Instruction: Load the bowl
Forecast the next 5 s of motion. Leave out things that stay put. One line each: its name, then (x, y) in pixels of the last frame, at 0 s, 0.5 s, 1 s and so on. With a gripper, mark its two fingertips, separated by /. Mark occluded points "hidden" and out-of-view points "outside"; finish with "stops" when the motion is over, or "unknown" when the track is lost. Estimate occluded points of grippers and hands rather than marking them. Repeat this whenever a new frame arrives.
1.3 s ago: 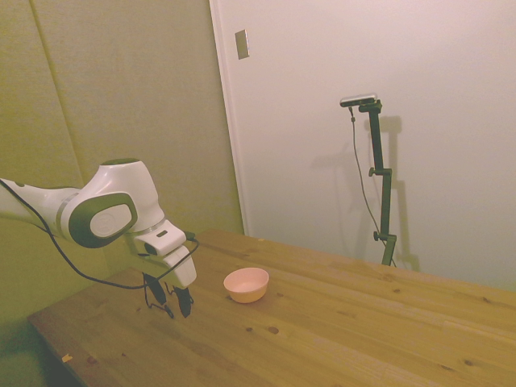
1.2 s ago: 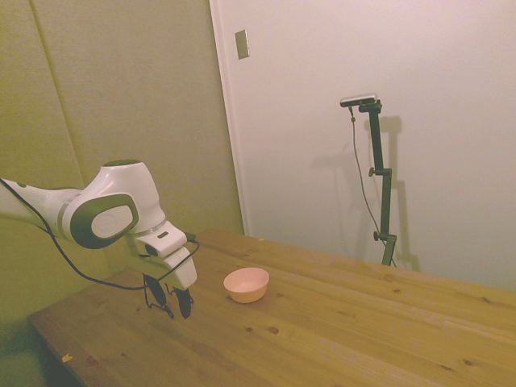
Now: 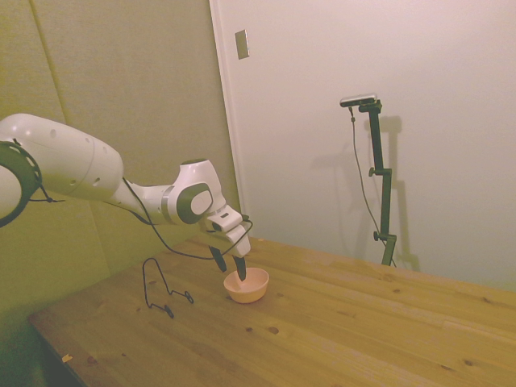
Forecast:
pink bowl: (247, 285) (247, 285) (247, 285) (246, 285) (241, 277) (187, 265) (178, 270) (168, 275) (164, 277) stops
gripper: (242, 276)/(226, 268) (244, 281)/(227, 274) (241, 281)/(230, 276) (237, 277)/(234, 276) (229, 264)/(229, 264) (175, 253)/(175, 253) (160, 248)/(160, 248) (156, 251)/(156, 251) (153, 257)/(153, 257) (151, 259)/(151, 259) (153, 261)/(153, 261)

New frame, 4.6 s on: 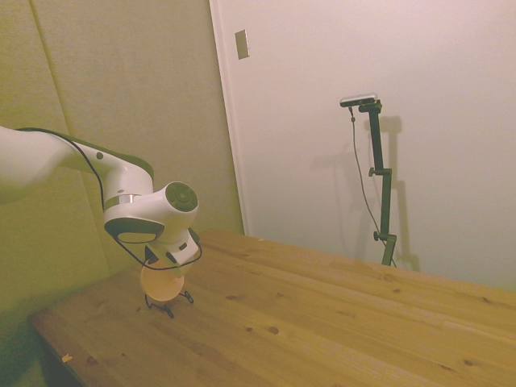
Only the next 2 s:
gripper: (151, 260)/(151, 260) (154, 261)/(154, 261) (155, 263)/(155, 263) (158, 264)/(155, 261) (170, 266)/(158, 253)

